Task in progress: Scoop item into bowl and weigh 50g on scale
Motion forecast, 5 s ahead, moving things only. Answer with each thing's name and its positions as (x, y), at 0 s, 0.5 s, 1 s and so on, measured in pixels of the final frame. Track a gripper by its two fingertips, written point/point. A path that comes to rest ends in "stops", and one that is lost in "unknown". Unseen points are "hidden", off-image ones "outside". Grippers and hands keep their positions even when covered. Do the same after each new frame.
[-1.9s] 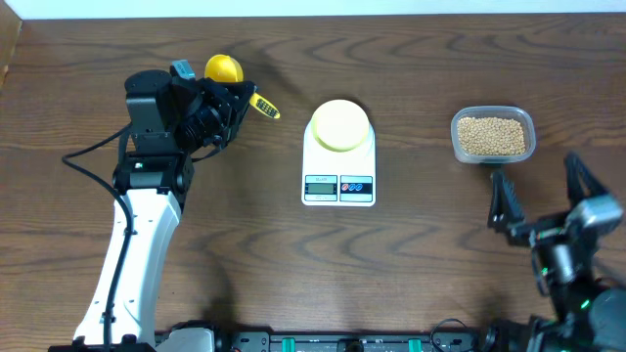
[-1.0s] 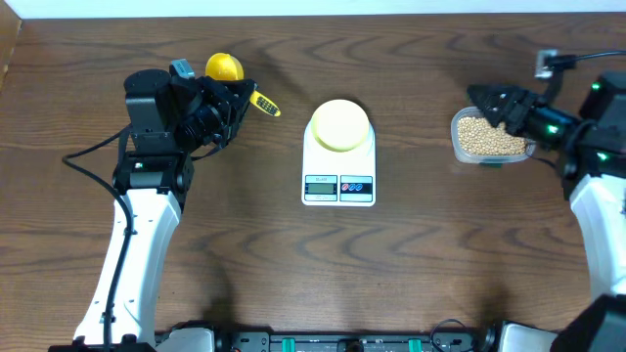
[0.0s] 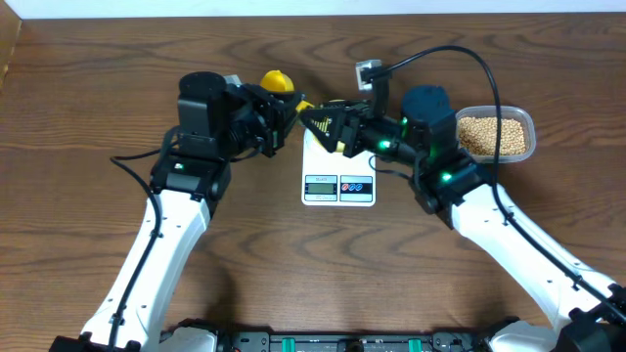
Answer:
yellow measuring scoop: (291, 95) (294, 96) (296, 97) (296, 96) (300, 102) (348, 93) (467, 94) (514, 109) (512, 120) (508, 124) (508, 125)
robot's left gripper: (301, 99)/(301, 95) (307, 101)/(307, 97) (306, 100)/(307, 96) (306, 100)/(307, 96) (304, 109)/(307, 85) (289, 109)/(319, 95) (287, 106)/(320, 99) (287, 106)/(321, 100) stops
robot's right gripper: (303, 113)/(323, 108) (314, 103)/(320, 103) (307, 110)/(316, 109) (311, 108)/(313, 108) (313, 110)/(313, 110) (358, 102)/(358, 102) (478, 93)/(478, 93) (524, 108)/(524, 108) (510, 122)/(510, 122) stops

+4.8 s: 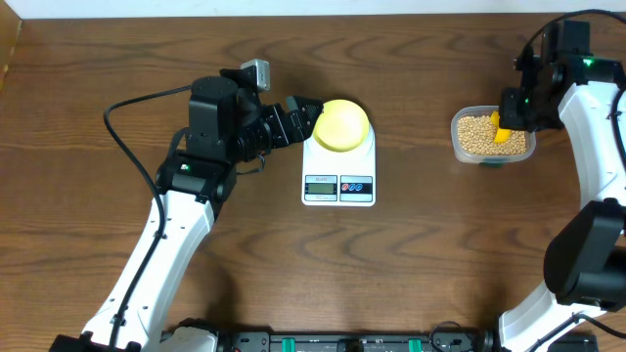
robot's left gripper: (286, 110)/(320, 104) (286, 113)/(320, 106) (285, 113)/(320, 106) (285, 113)/(319, 106) (285, 113)/(319, 106) (283, 112)/(318, 105) (283, 115)/(318, 108) (293, 135)/(331, 139) (295, 143)/(337, 153) (297, 156)/(337, 175) (347, 160)/(383, 191)
robot's right gripper: (512, 121)/(512, 121) (512, 120)/(514, 120) (487, 124)/(536, 127) (478, 118)/(526, 121) (473, 110)/(519, 114) (485, 111)/(534, 112) stops

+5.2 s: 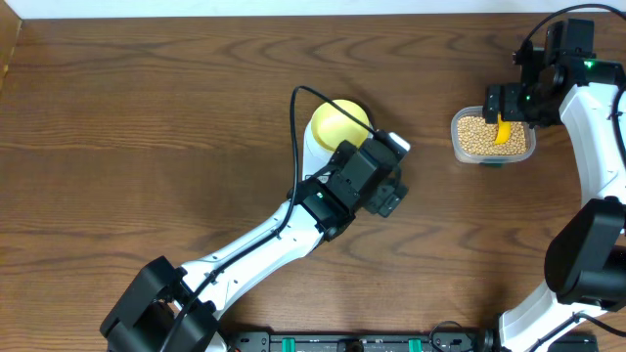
robot's left gripper: (362, 151)/(400, 181) (374, 148)/(415, 176) (369, 154)/(416, 157) (364, 167)/(412, 160) (364, 182)/(405, 164) (351, 194)/(387, 170) (348, 181)/(381, 151) stops

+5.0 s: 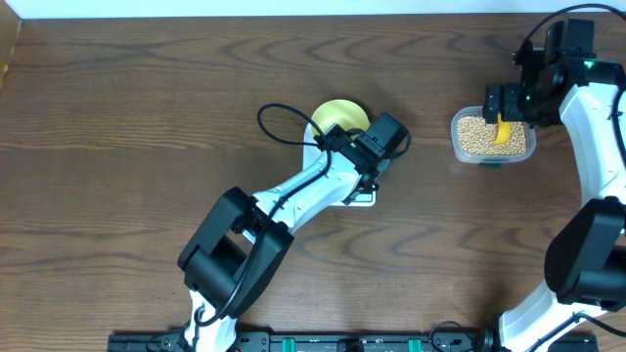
robot's left gripper: (347, 184)/(378, 154) (346, 188)/(376, 156) (345, 187)/(375, 155) (346, 186)/(376, 154) (347, 182)/(377, 151) (352, 172)/(386, 144) (336, 170)/(373, 139) (265, 170)/(307, 142) (221, 157)/(255, 120) (189, 155)/(221, 116) (210, 144)/(255, 124)

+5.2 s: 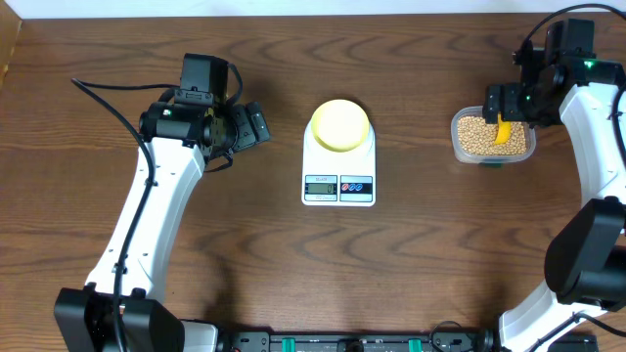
robot's left gripper: (215, 143)/(260, 126) (216, 143)/(262, 127) (217, 143)/(262, 127) (217, 143)/(262, 127) (217, 143)/(262, 127) (217, 143)/(262, 127) (217, 143)/(262, 127) (238, 164)/(283, 166) (243, 168)/(282, 186) (282, 172)/(300, 213) (287, 169)/(299, 213)

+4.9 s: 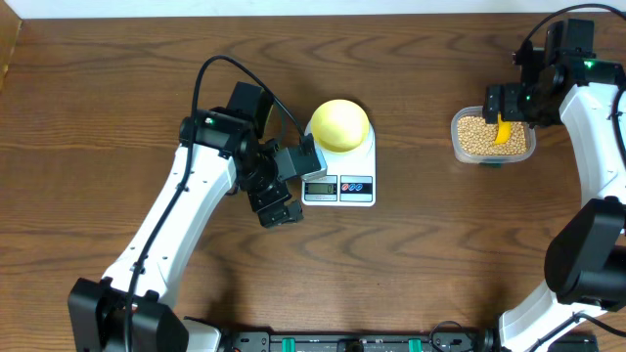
robot's left gripper: (286, 174)/(299, 218) (288, 178)/(295, 223) (316, 185)/(318, 231) (337, 198)/(334, 245) (350, 209)/(343, 256) (318, 190)/(326, 235) (294, 186)/(308, 228) (285, 179)/(309, 215) (286, 167)/(317, 198) (295, 172)/(319, 208) (298, 171)/(317, 210)

